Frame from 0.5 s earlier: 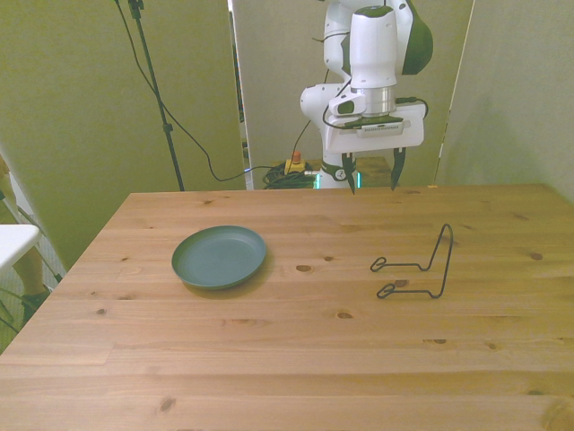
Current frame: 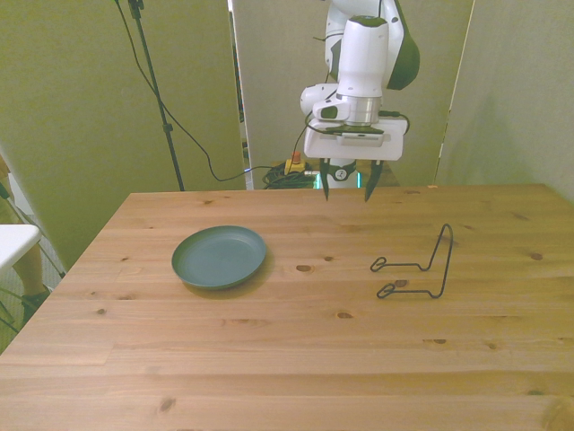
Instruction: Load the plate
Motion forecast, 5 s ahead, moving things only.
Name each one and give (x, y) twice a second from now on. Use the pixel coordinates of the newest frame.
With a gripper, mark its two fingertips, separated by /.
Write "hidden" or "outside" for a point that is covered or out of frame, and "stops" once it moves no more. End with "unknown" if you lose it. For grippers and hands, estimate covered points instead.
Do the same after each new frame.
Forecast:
teal plate: (219, 257) (219, 257) (219, 257) (219, 257) (219, 257) (213, 257) (205, 256) (227, 239) (299, 192) (378, 177) (413, 190)
robot gripper: (327, 200)/(366, 201) (285, 215)/(324, 222) (243, 229)/(281, 243) (234, 237)/(269, 251) (234, 244)/(265, 255) (237, 249)/(257, 256) (242, 252)/(248, 254) (267, 236)/(271, 238) (339, 169)/(343, 169) (413, 140)/(417, 137) (445, 149)/(450, 145)

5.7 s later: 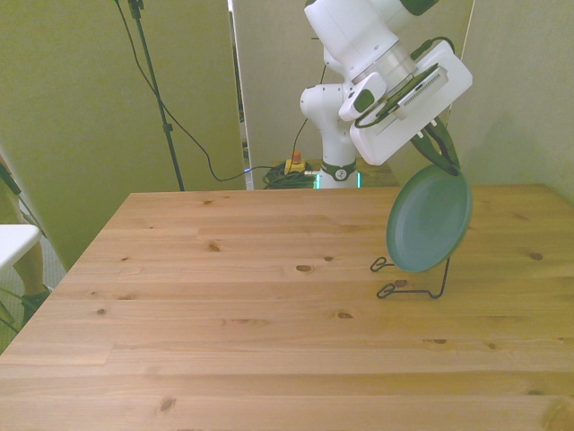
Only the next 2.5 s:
teal plate: (429, 218) (431, 229) (429, 237) (425, 240) stops
robot gripper: (456, 176)/(460, 171) (457, 186)/(461, 182) (454, 195)/(457, 190) (449, 198)/(453, 194) (448, 198)/(451, 194) (444, 200)/(457, 188)

